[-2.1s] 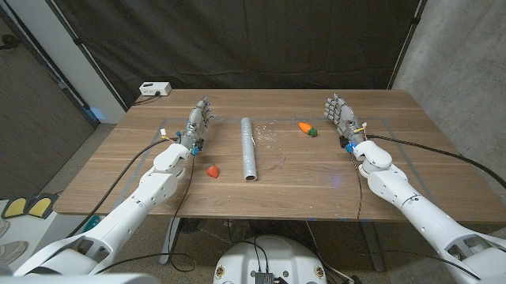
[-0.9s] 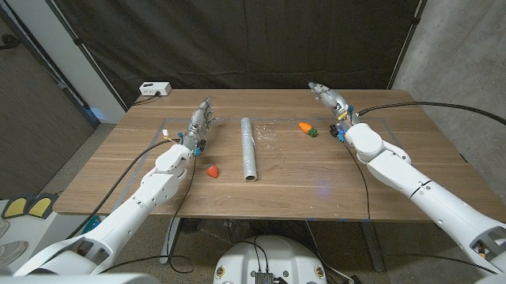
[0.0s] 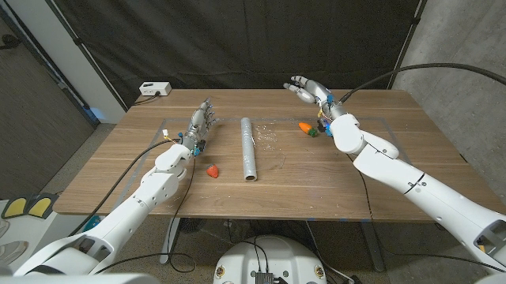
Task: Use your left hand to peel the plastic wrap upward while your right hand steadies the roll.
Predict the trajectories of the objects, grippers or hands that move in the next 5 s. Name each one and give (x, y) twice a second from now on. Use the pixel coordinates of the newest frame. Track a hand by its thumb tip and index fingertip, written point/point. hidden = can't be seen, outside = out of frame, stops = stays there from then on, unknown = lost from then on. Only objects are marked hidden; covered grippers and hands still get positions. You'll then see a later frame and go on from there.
right hand: (285, 85)/(292, 78) (274, 92)/(280, 84) (263, 99)/(269, 89) (255, 108)/(260, 97) (251, 119)/(256, 110) (248, 129)/(254, 119) (246, 134)/(254, 123) (242, 138)/(254, 125) (237, 141)/(253, 128) stops

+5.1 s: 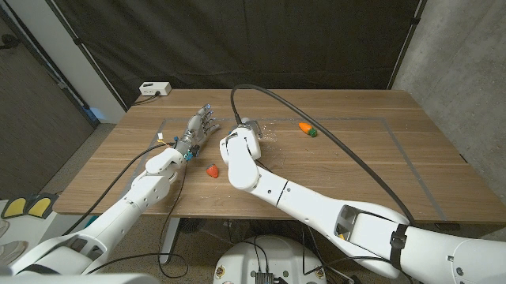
roll of plastic wrap: (248, 148) (248, 148) (248, 148) (252, 145) (255, 141) (255, 141) (253, 141) (252, 140) (253, 136) (254, 129) (253, 123)
left hand: (202, 114)/(209, 105) (202, 113)/(209, 105) (202, 113)/(209, 104) (203, 112)/(209, 103) (204, 111)/(210, 102) (204, 110)/(211, 102) (206, 110)/(213, 102) (209, 109)/(215, 101) (212, 109)/(217, 100) stops
right hand: (236, 142)/(254, 132) (238, 142)/(255, 132) (240, 141)/(256, 133) (242, 141)/(259, 133) (244, 142)/(258, 133) (245, 142)/(257, 133) (244, 140)/(255, 133) (243, 138)/(253, 131) (243, 132)/(250, 127) (241, 123)/(247, 120) (241, 116)/(244, 113)

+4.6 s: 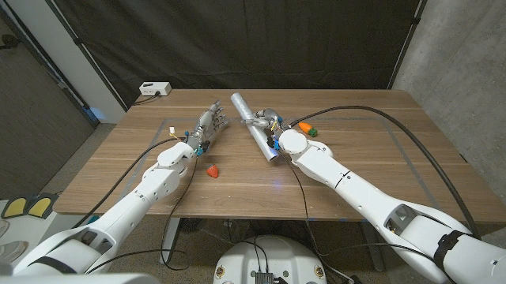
roll of plastic wrap: (254, 127) (253, 122) (254, 116) (255, 110) (255, 106) (255, 102) (255, 100) (255, 99) (255, 98) (255, 101) (253, 106)
left hand: (213, 110)/(218, 102) (213, 110)/(219, 101) (214, 110)/(220, 100) (216, 108)/(222, 99) (223, 108)/(226, 98) (230, 108)/(231, 98) (234, 108)/(234, 98) (237, 107)/(235, 98) stops
right hand: (241, 121)/(247, 118) (240, 114)/(243, 112) (240, 106)/(240, 103) (244, 101)/(241, 97) (246, 95)/(241, 94) (248, 90)/(242, 92) (250, 87)/(242, 91) (252, 85)/(242, 91) (255, 83)/(243, 91) (257, 83)/(243, 95) (259, 85)/(243, 102)

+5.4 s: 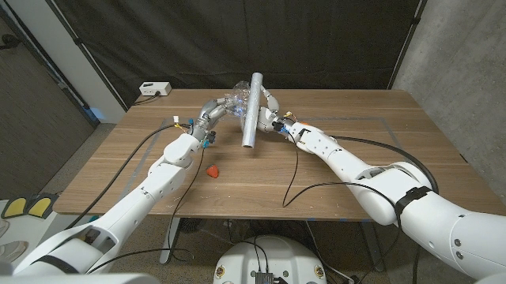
roll of plastic wrap: (252, 110) (253, 114) (254, 117) (254, 115) (257, 114) (262, 114) (260, 114) (260, 117) (260, 120) stops
left hand: (236, 103)/(236, 99) (240, 97)/(240, 94) (239, 93)/(240, 91) (238, 87)/(239, 84) (239, 81)/(240, 78) (240, 73)/(242, 70) (241, 65)/(243, 62) (243, 57)/(245, 54) (247, 50)/(243, 43) (254, 47)/(237, 29) (260, 43)/(231, 15)
right hand: (261, 87)/(243, 108) (264, 94)/(242, 117) (264, 95)/(244, 122) (265, 94)/(245, 122) (264, 93)/(246, 120) (263, 92)/(245, 116) stops

